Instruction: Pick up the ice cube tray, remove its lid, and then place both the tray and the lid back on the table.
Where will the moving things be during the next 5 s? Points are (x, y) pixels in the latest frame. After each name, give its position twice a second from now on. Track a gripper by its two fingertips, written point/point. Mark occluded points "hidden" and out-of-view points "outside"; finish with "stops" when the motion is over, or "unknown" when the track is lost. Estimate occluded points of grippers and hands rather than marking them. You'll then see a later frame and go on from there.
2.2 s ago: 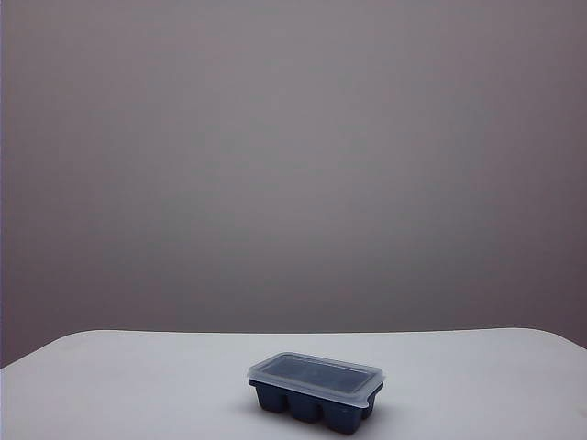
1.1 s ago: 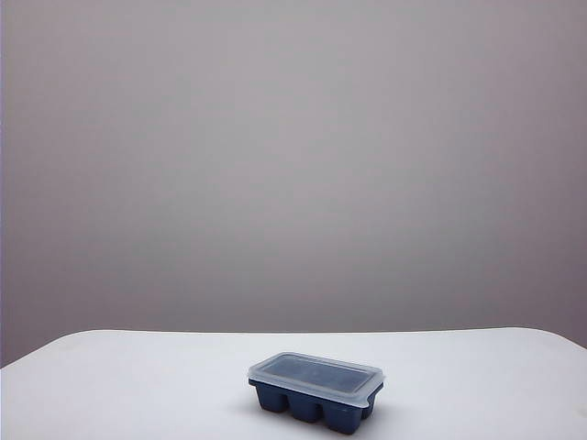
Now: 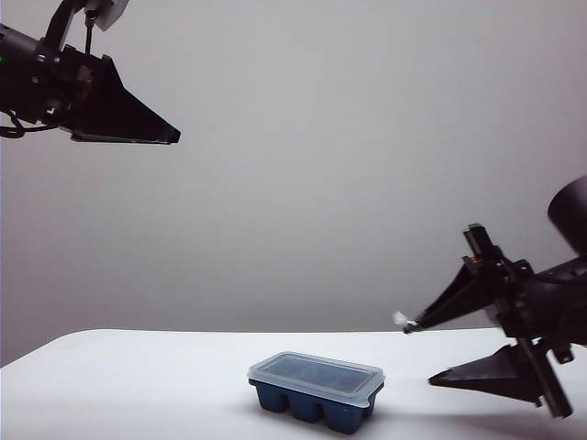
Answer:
dark blue ice cube tray: (316, 395) (316, 395) (313, 395) (300, 393) (293, 393) (276, 375) (279, 374) (291, 385) stops
clear plastic lid: (316, 377) (316, 377) (314, 376) (301, 375) (294, 375) (273, 360) (278, 359) (292, 368) stops
robot's left gripper: (169, 138)/(175, 135) (170, 137)/(176, 135) (170, 137)/(176, 135) (169, 140)/(175, 138) (167, 148)/(173, 146) (167, 149)/(173, 146) (162, 146)/(183, 138) stops
robot's right gripper: (410, 331)/(433, 377) (374, 347)/(400, 394) (367, 350)/(392, 393) (347, 354)/(363, 381) (340, 360)/(356, 388) (333, 357)/(334, 359) (305, 256)/(305, 256) (395, 316)/(409, 338) (373, 345)/(393, 373) (349, 346)/(367, 374) (339, 359)/(354, 382)

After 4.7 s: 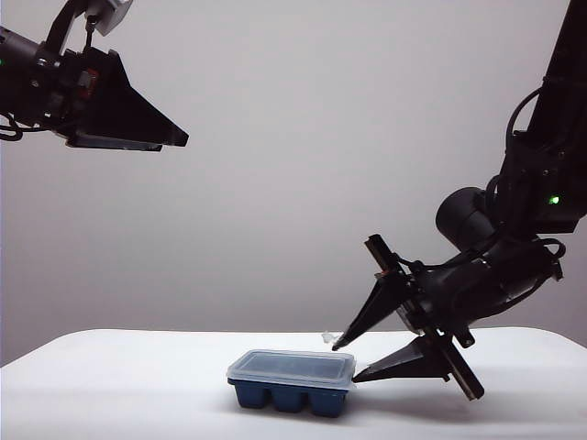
dark blue ice cube tray: (291, 385) (285, 383) (266, 324) (250, 214) (226, 162) (200, 126) (191, 113) (184, 108) (180, 104) (180, 96) (180, 91)
clear plastic lid: (292, 368) (286, 366) (267, 310) (251, 201) (229, 147) (206, 108) (198, 94) (190, 88) (186, 83) (185, 77) (186, 71)
robot's left gripper: (159, 145)/(181, 139) (159, 146)/(181, 140) (159, 143)/(182, 137) (158, 140)/(181, 138) (166, 134)/(179, 144) (177, 122)/(184, 120) (185, 111)/(185, 93) (186, 114)/(185, 98) (188, 120)/(188, 104) stops
robot's right gripper: (339, 350)/(357, 378) (335, 370)/(346, 387) (316, 314)/(318, 318) (299, 210)/(300, 214) (287, 125)/(288, 130) (257, 111)/(258, 117) (254, 115)/(255, 121) (247, 113)/(248, 119) (241, 109)/(242, 115) stops

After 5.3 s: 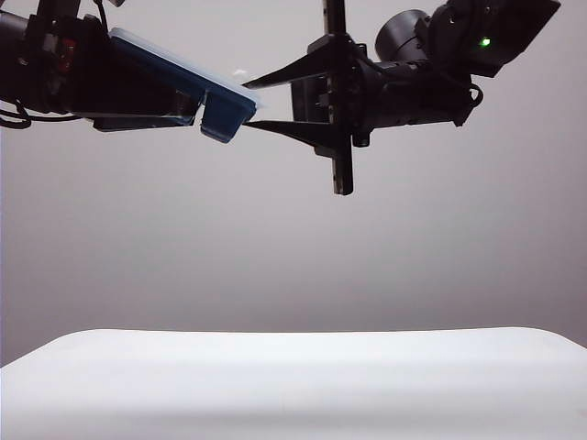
dark blue ice cube tray: (181, 89) (181, 89) (181, 94) (181, 94) (182, 90) (183, 85) (183, 87) (186, 97) (192, 116) (222, 205) (206, 316)
clear plastic lid: (187, 68) (189, 70) (189, 76) (189, 76) (190, 72) (191, 66) (310, 256) (405, 328) (476, 352) stops
robot's left gripper: (190, 118)/(190, 107) (188, 116)/(191, 109) (185, 119)/(191, 115) (184, 123)/(191, 118) (186, 112)/(194, 108) (187, 111)/(194, 107) (186, 114)/(194, 109) (173, 140)/(185, 138) (193, 145)/(200, 139) (221, 218)/(228, 212) (241, 271)/(254, 269)
robot's right gripper: (246, 87)/(250, 121) (292, 111)/(297, 145) (273, 114)/(279, 151) (269, 75)/(273, 112) (268, 76)/(272, 114) (250, 81)/(253, 103) (253, 96)/(253, 98) (283, 108)/(283, 108) (395, 193)/(395, 193) (401, 196)/(401, 196) (402, 196)/(402, 196)

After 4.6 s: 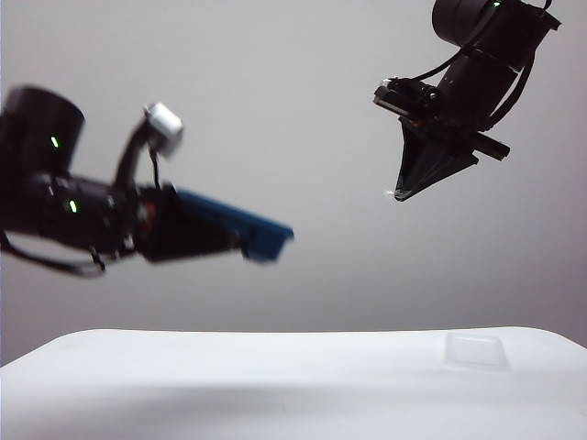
dark blue ice cube tray: (229, 225) (199, 343) (187, 387) stops
robot's left gripper: (232, 247)/(240, 244) (242, 271)/(253, 270) (222, 211)/(244, 203) (73, 117)/(125, 122) outside/(36, 42) outside outside outside outside outside outside
robot's right gripper: (402, 196)/(402, 196) (402, 197)/(402, 197) (458, 260)/(458, 260) (488, 242)/(489, 242) (524, 131)/(524, 131) outside outside outside outside stops

